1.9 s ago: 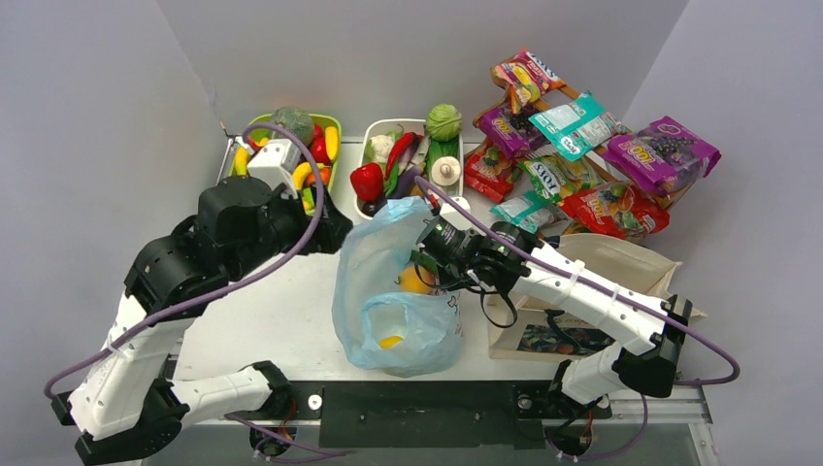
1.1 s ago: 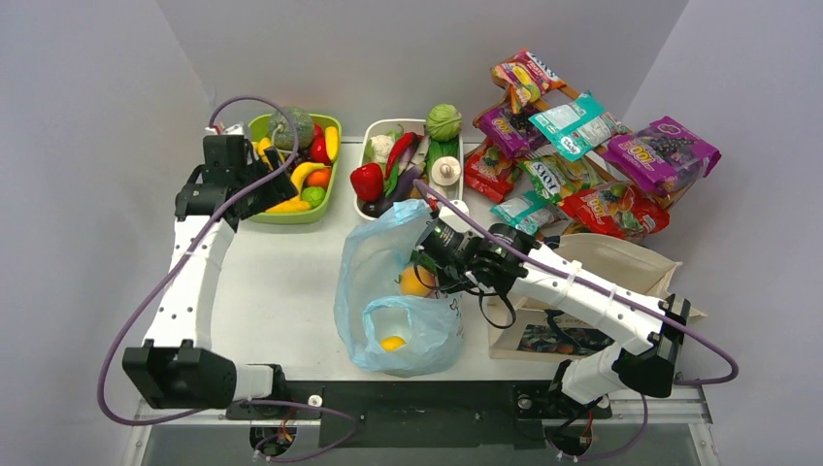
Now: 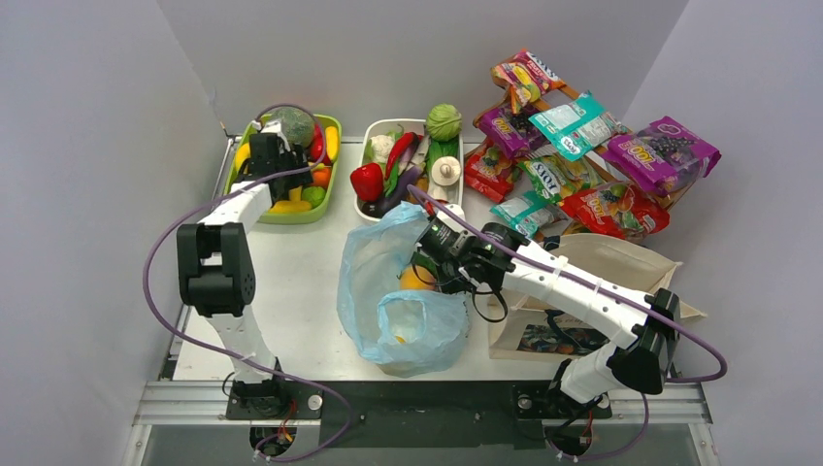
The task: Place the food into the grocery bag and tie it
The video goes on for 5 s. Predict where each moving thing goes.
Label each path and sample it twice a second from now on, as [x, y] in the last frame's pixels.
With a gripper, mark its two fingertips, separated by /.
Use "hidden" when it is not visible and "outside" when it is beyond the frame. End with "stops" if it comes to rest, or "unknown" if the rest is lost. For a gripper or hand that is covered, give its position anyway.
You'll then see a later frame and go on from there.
yellow banana: [302, 178] [303, 176] [304, 174] [304, 168] [312, 177] [333, 220] [381, 267] [383, 267] [376, 286] [377, 309] [382, 313]
robot's left gripper: [287, 180]/[310, 175] [290, 176]/[311, 175] [296, 178]/[305, 177] [291, 163]/[300, 162] [296, 158]/[306, 156] [320, 201]/[331, 203] [373, 246]/[383, 251] [374, 242]/[385, 248] [361, 246]/[387, 262] [353, 225]/[390, 250] [369, 200]/[405, 231]

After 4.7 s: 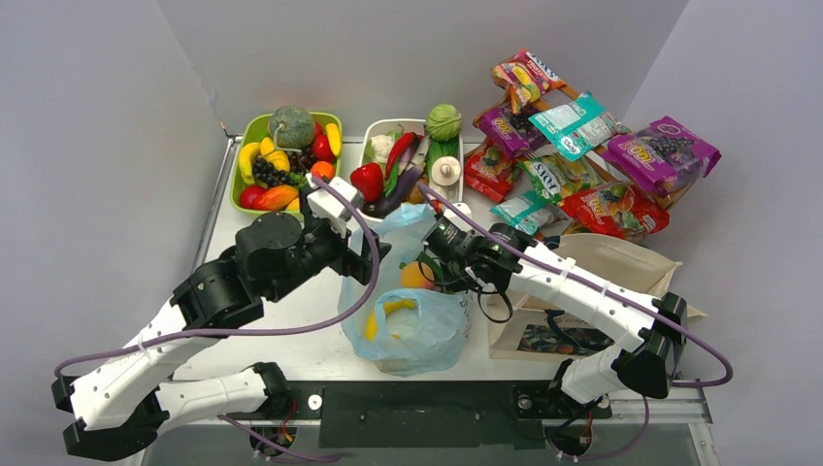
light blue plastic bag: [403, 295] [402, 293] [400, 292] [395, 287] [392, 283] [390, 284] [388, 285] [385, 286] [383, 287] [380, 267] [377, 276]
orange peach: [417, 277] [417, 278] [410, 279] [388, 282] [369, 283] [370, 283] [370, 283] [369, 283] [368, 283] [362, 300] [361, 310]
green cucumber: [431, 265] [431, 266] [423, 266] [400, 266] [382, 268] [382, 268] [382, 268] [379, 268] [377, 269] [370, 283] [368, 290]
yellow lemon: [396, 340] [395, 340] [399, 340] [408, 337] [414, 328] [413, 330] [412, 330] [409, 328] [406, 325] [398, 308] [396, 308]
robot's left gripper: [351, 215]/[391, 245] [370, 198]/[402, 225] [394, 216]/[396, 218] [352, 230]/[354, 231] [326, 254]/[329, 254] [325, 255]/[327, 255] [327, 254]/[329, 254] [325, 257]/[327, 257] [324, 259]/[326, 258] [326, 256]/[327, 255] [342, 264]/[345, 262]
robot's right gripper: [454, 281]/[457, 281] [454, 282]/[457, 281] [451, 274]/[453, 273] [431, 246]/[433, 245] [407, 215]/[437, 205] [430, 262]/[463, 259] [386, 290]/[420, 289] [391, 295]/[407, 294] [401, 276]/[404, 276] [409, 226]/[411, 226] [389, 265]/[390, 264]

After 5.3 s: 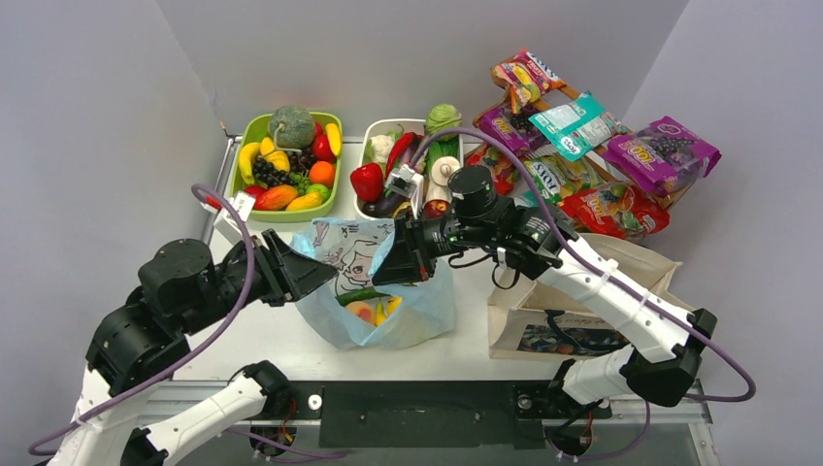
green cucumber: [366, 295] [364, 296] [365, 296] [367, 296] [371, 296] [379, 293] [383, 293] hidden hidden hidden hidden
robot's left gripper: [325, 270]/[337, 267] [297, 279]/[319, 286] [270, 281]/[282, 285] [274, 260]/[296, 267] [307, 235]/[329, 243] [354, 232]/[376, 251] [376, 255]/[390, 283] [378, 252]/[392, 285] [386, 244]/[400, 280] [396, 251]/[403, 271] [389, 268]/[390, 271]
robot's right gripper: [373, 280]/[374, 279] [359, 293]/[359, 291] [355, 283]/[354, 282] [355, 281]/[355, 280] [361, 283]/[360, 282] [378, 274]/[378, 273] [395, 286]/[395, 285] [393, 292]/[393, 291] [390, 293]/[389, 292] stops

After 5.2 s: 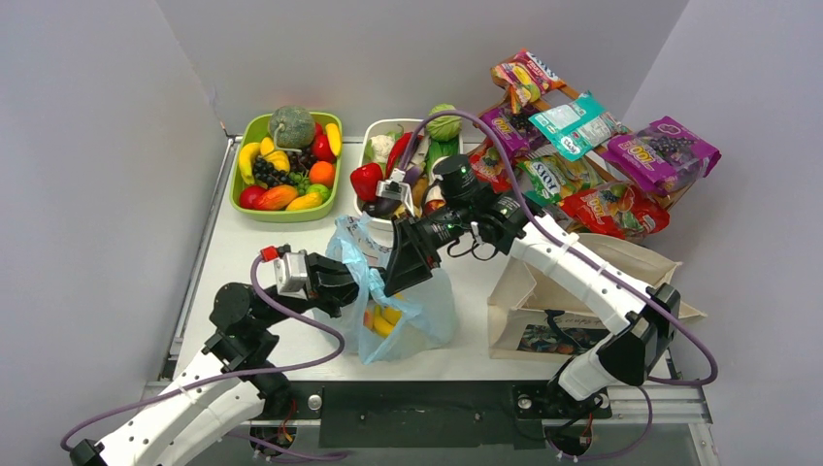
light blue plastic bag: [390, 293] [390, 295] [390, 298] [389, 299] [388, 301] [388, 302] [387, 304] [387, 304] [387, 304] [386, 307] [389, 312]
robot's left gripper: [385, 268]/[386, 271] [382, 269]/[383, 272] [390, 277]/[390, 280] [402, 285]/[402, 287] [402, 287]/[403, 289] [401, 282]/[401, 284] [399, 278]/[400, 280] stops
robot's right gripper: [385, 291]/[383, 285] [392, 279]/[393, 270] [405, 280]/[409, 274] [387, 295]/[391, 288] [385, 305]/[388, 298] [385, 314]/[393, 300] [412, 285]/[417, 276] [406, 294]/[407, 292] [383, 305]/[383, 304] [371, 316]/[371, 314] [369, 315]/[370, 307]

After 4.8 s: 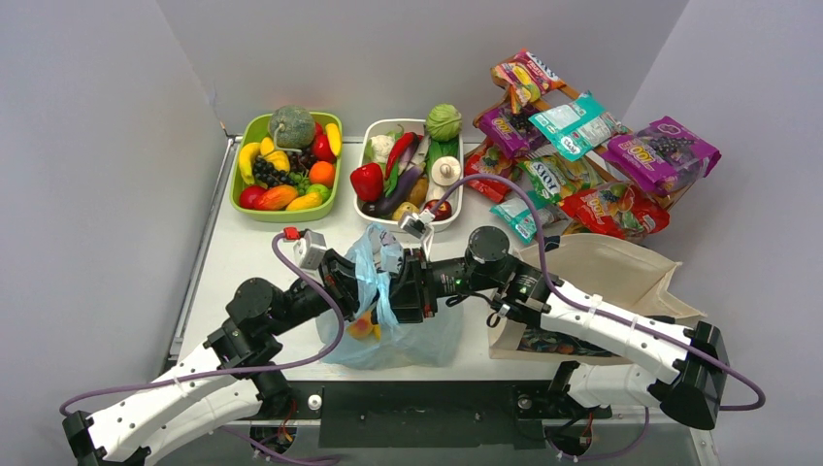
light blue plastic bag: [390, 309] [388, 318] [386, 321] [383, 324] [386, 327] [390, 330] [395, 330] [398, 324] [393, 316] [387, 320] [383, 321]
orange peach: [360, 327] [356, 324] [354, 324] [352, 324] [356, 326] [361, 327] [368, 330] [380, 334] [384, 344] [387, 357] [387, 366]
robot's left gripper: [399, 275]/[400, 277] [395, 267]/[396, 268] [391, 263]/[392, 265] [388, 261]/[389, 263] [387, 263]/[389, 264] [388, 269]/[389, 271] [380, 276]/[381, 278] [379, 275]/[381, 276] [380, 264]/[381, 266] [355, 256]/[357, 257] [340, 267]/[342, 267]
robot's right gripper: [371, 318]/[371, 313] [363, 309]/[367, 301] [348, 309]/[356, 299] [351, 304]/[355, 301] [358, 303]/[360, 302] [378, 301]/[380, 300] [392, 304]/[394, 303] [409, 284]/[411, 284] [410, 273]/[413, 272] [433, 262]/[436, 262] [438, 276]/[441, 276]

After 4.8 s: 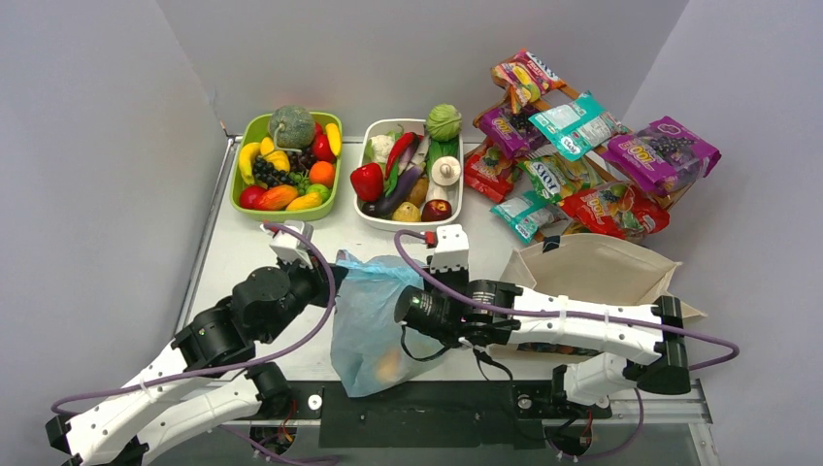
light blue plastic bag: [383, 322] [383, 315] [384, 297] [383, 298] [384, 286] [380, 289] [368, 296] [344, 278] [320, 277] [322, 283] [323, 284]
orange peach: [388, 366] [386, 361] [387, 341] [385, 339] [387, 327] [390, 315] hidden [347, 314] [318, 311] [320, 315] [321, 317]
robot's left gripper: [343, 266]/[345, 266] [343, 260]/[346, 260] [360, 221]/[362, 223] [350, 304]/[352, 305] [345, 225]/[347, 226] [327, 229]/[330, 230] [335, 284]/[337, 285] [280, 205]/[283, 205] [274, 249]/[277, 248] [275, 257]/[278, 257] [259, 247]/[279, 245]
robot's right gripper: [442, 274]/[444, 274] [434, 260]/[437, 260] [414, 234]/[417, 232] [445, 294]/[448, 293] [442, 223]/[446, 222] [430, 248]/[433, 247] [428, 283]/[430, 282] [369, 223]/[372, 221] [374, 263]/[377, 262] [373, 258]/[376, 257] [372, 256]/[384, 250]

